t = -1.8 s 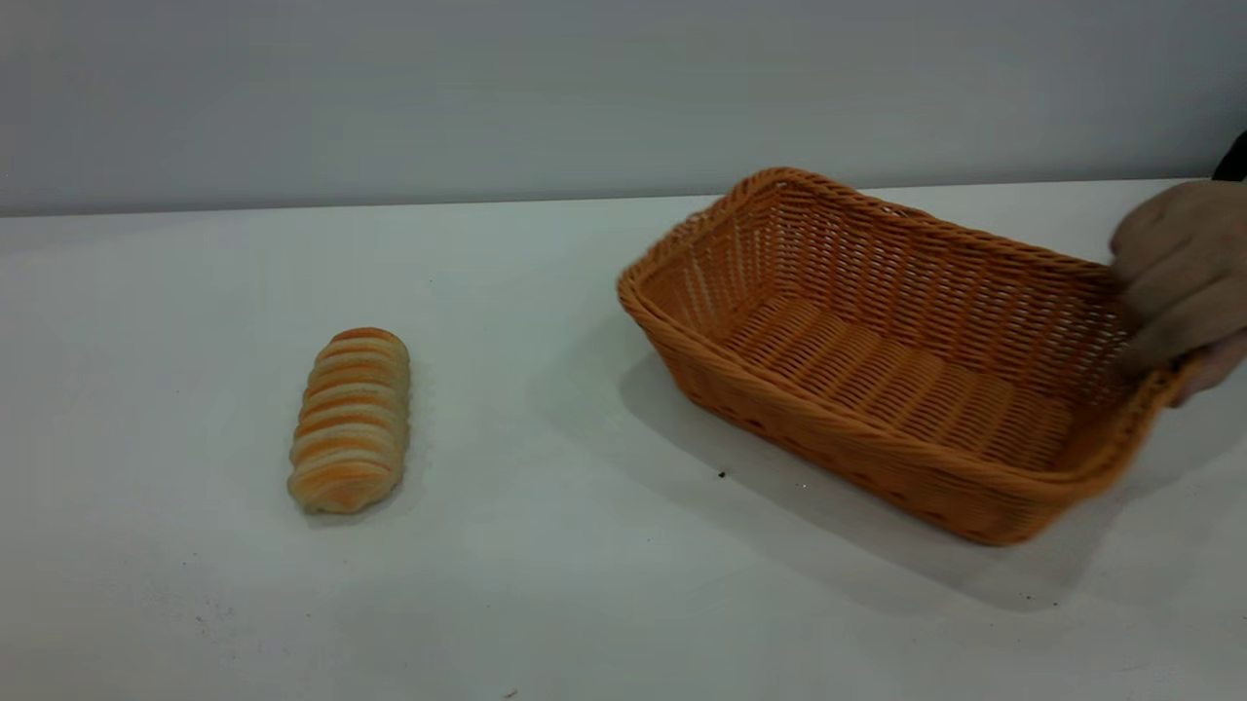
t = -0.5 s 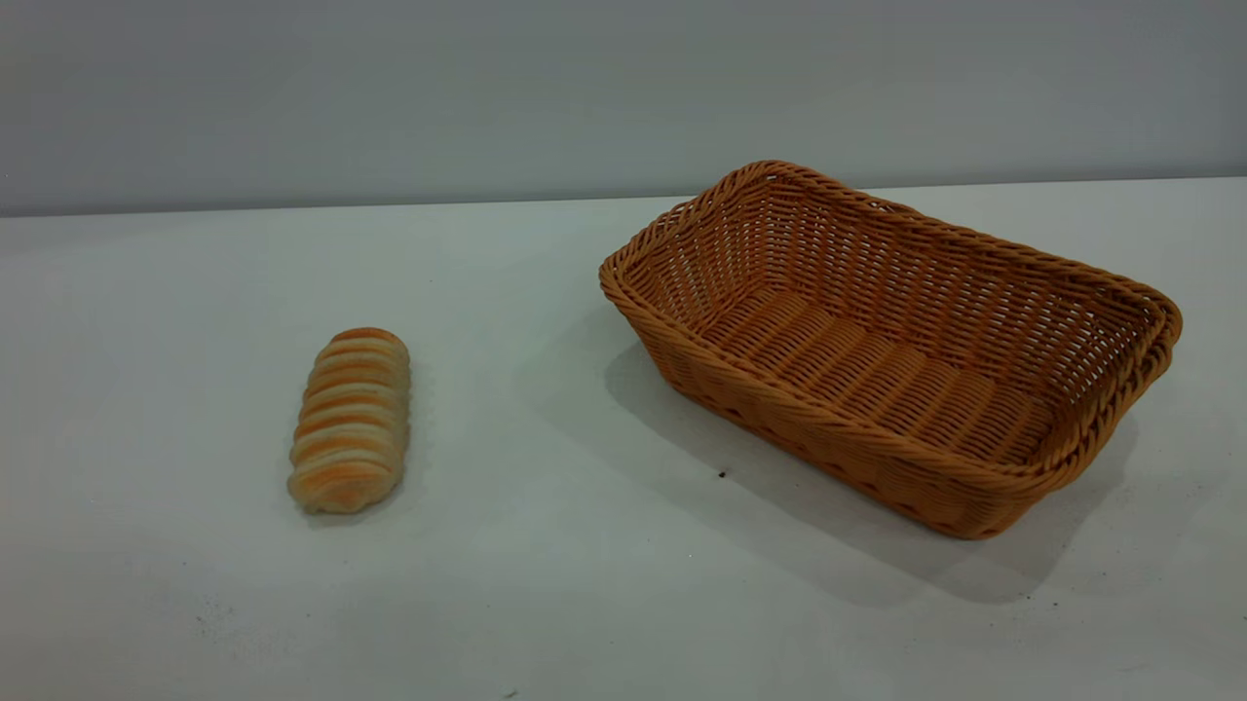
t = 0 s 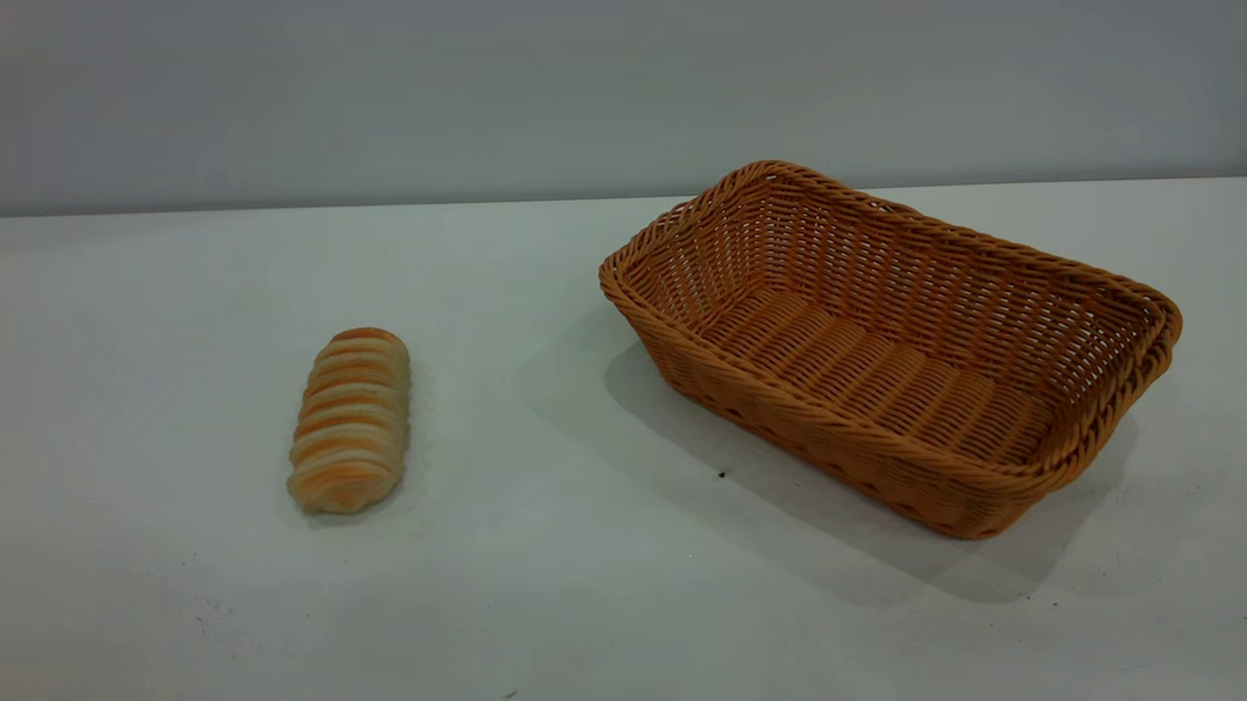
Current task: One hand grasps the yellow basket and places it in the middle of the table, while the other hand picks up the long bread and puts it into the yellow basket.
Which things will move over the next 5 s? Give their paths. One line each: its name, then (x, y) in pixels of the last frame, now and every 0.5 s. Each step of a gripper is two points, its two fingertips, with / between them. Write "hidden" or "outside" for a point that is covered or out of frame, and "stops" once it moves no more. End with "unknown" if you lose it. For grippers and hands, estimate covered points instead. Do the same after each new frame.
robot's right gripper: outside outside outside outside outside (1195, 165)/outside (1158, 286)/(1239, 314) (1124, 342)/(1201, 377) (1092, 369)/(1164, 410) (1059, 383)/(1125, 426) (1027, 418)/(1085, 462)

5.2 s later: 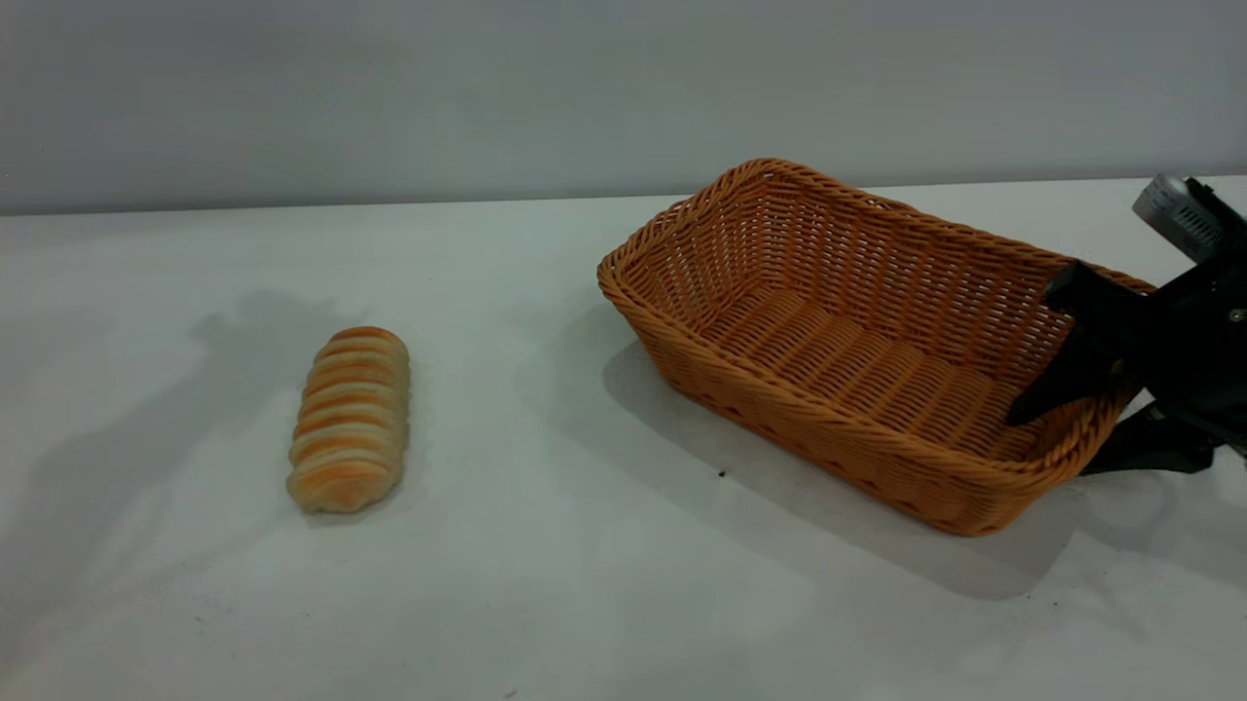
woven yellow-brown basket: (883, 349) (873, 326) (852, 238) (774, 225) (694, 318) (666, 369) (644, 389) (638, 400) (634, 400) (630, 394) (629, 391)
robot's right gripper: (1020, 418)/(1072, 460) (1009, 432)/(1032, 452) (1019, 283)/(1043, 296) (955, 292)/(982, 294) (902, 357)/(929, 361) (849, 396)/(876, 399) (833, 412)/(859, 416) (830, 430)/(856, 434) (807, 421)/(871, 430) (847, 298)/(912, 301) (1032, 20)/(1109, 15)

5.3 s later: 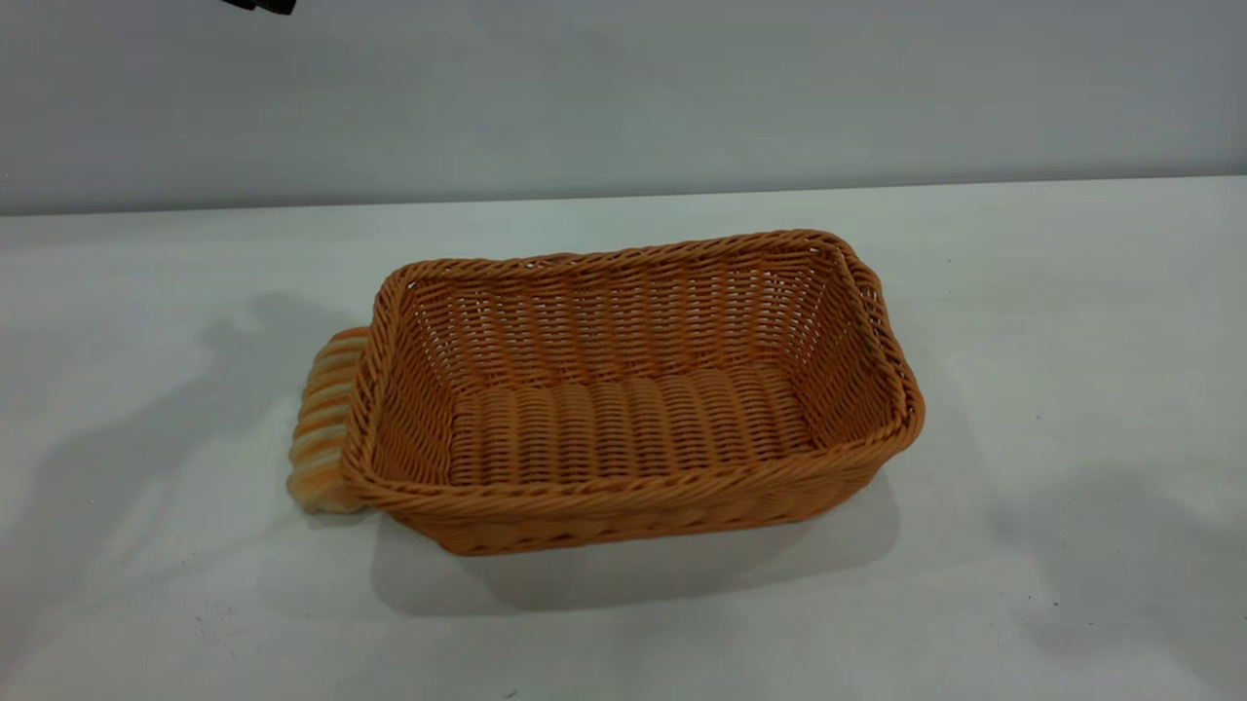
long ridged bread: (351, 421) (351, 421) (351, 421) (351, 421) (348, 419) (331, 364) (308, 231) (421, 211) (592, 349) (602, 395) (602, 395)
robot's left gripper: outside (295, 104)/(329, 107) (271, 253)/(303, 250) (305, 350)/(334, 344) (336, 374)/(350, 371) (345, 354)/(346, 354) (249, 141)/(251, 141) (444, 77)/(446, 77) (584, 239)/(594, 241) (557, 140)/(601, 148) outside

